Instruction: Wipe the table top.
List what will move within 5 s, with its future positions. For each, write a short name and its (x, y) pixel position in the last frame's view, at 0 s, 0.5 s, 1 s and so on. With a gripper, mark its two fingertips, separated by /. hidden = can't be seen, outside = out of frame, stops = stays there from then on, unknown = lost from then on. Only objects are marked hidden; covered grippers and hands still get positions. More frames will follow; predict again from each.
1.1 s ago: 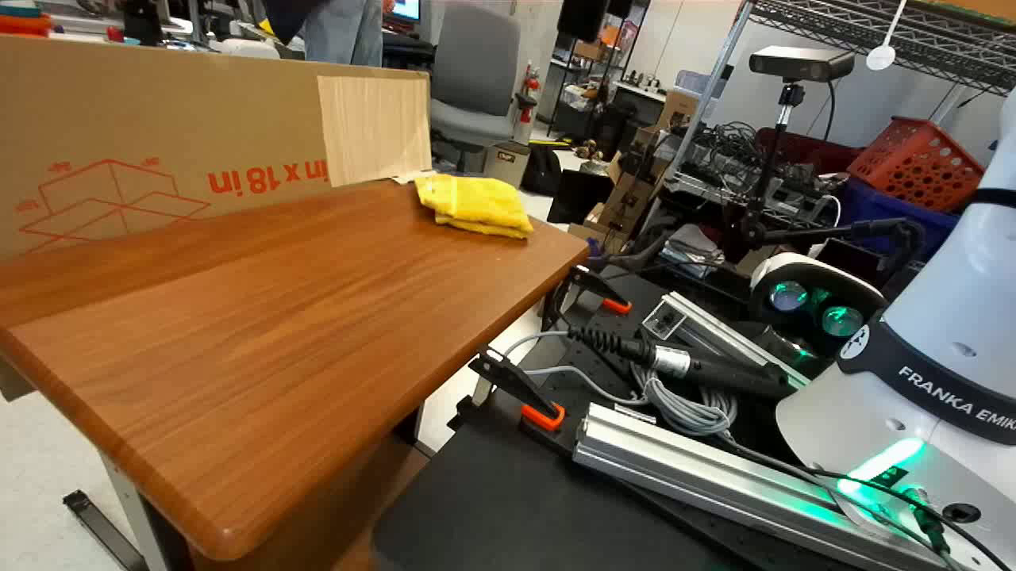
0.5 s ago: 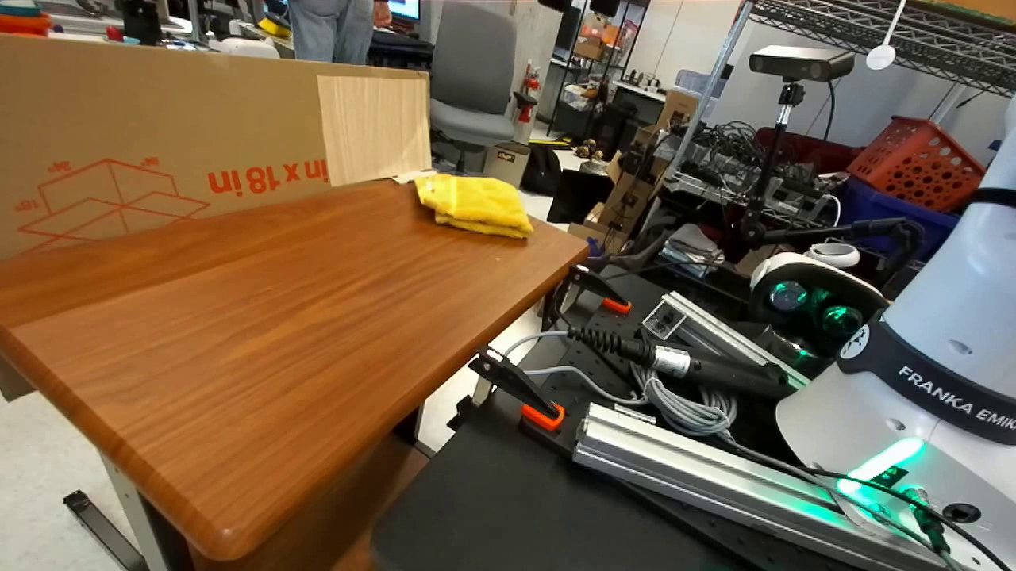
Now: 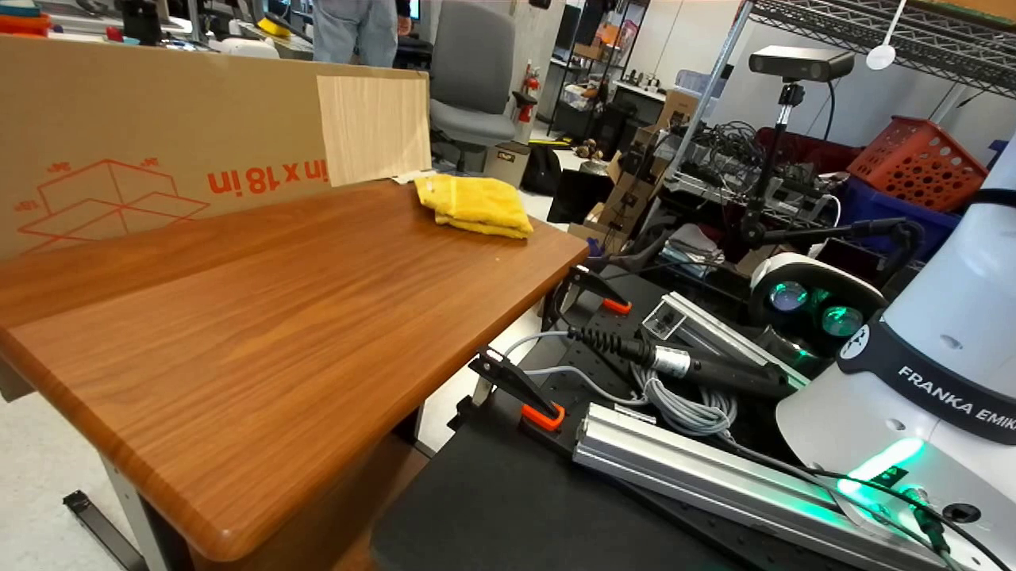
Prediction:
folded yellow towel: (473, 205) (473, 205) (473, 205) (473, 205) (473, 205) (477, 227) (481, 249) (484, 266) (484, 266) (479, 270) (433, 300)
gripper: (581, 45)/(541, 12) (544, 86)/(499, 52) (522, 126)/(474, 104) (518, 183)/(470, 170) (521, 220)/(474, 212) (520, 230)/(475, 232) (543, 265)/(507, 282) (533, 259)/(505, 279) (541, 250)/(511, 264) (526, 256)/(494, 273) (484, 292)/(453, 333)

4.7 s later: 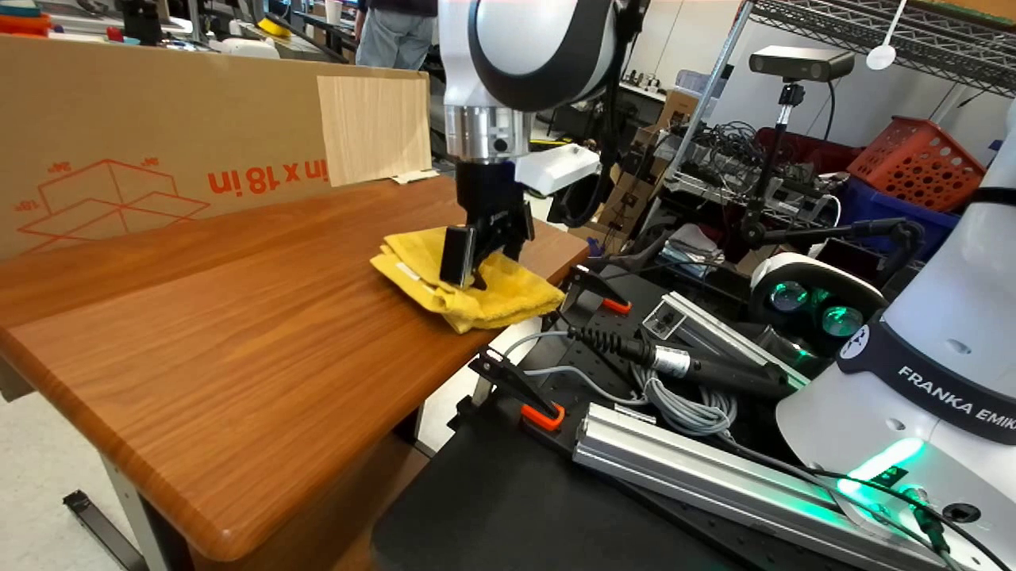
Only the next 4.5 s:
folded yellow towel: (467, 278) (404, 317) (346, 309) (355, 268) (370, 234) (422, 244) (474, 254) (472, 264) (365, 277) (273, 285)
gripper: (508, 277)/(475, 303) (454, 301)/(424, 355) (409, 288)/(369, 343) (396, 239)/(347, 279) (429, 229)/(383, 260) (517, 231)/(479, 255) (564, 249)/(536, 278) (520, 259)/(493, 294) (425, 270)/(382, 307) (350, 278)/(281, 310)

